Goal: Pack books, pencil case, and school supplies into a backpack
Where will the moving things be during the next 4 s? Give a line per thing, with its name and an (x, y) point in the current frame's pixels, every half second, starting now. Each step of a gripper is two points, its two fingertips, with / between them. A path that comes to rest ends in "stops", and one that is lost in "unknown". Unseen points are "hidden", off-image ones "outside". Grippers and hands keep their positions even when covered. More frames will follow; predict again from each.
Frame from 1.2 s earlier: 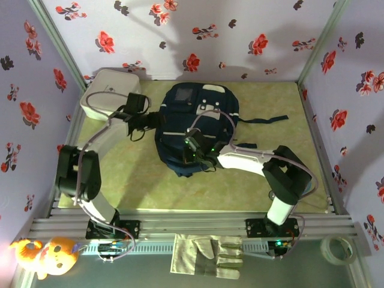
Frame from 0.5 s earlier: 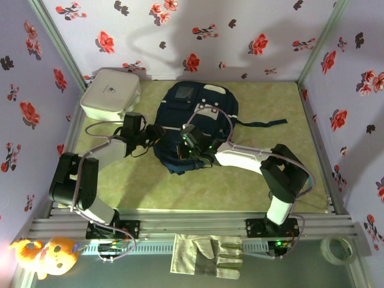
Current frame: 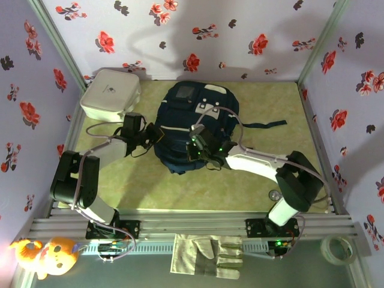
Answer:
left gripper: (164, 134)/(163, 136) (163, 133)/(162, 135) (162, 128)/(161, 131) (160, 122)/(160, 127) (157, 116)/(159, 122) (98, 150)/(126, 139) (90, 148)/(122, 141) (99, 141)/(129, 139) (98, 134)/(128, 133)
right gripper: (188, 153)/(187, 150) (203, 153)/(203, 150) (212, 147)/(212, 143) (217, 138)/(218, 133) (222, 128)/(223, 122) (258, 135)/(287, 145) (265, 134)/(297, 147) (258, 134)/(289, 142) (257, 132)/(289, 140)

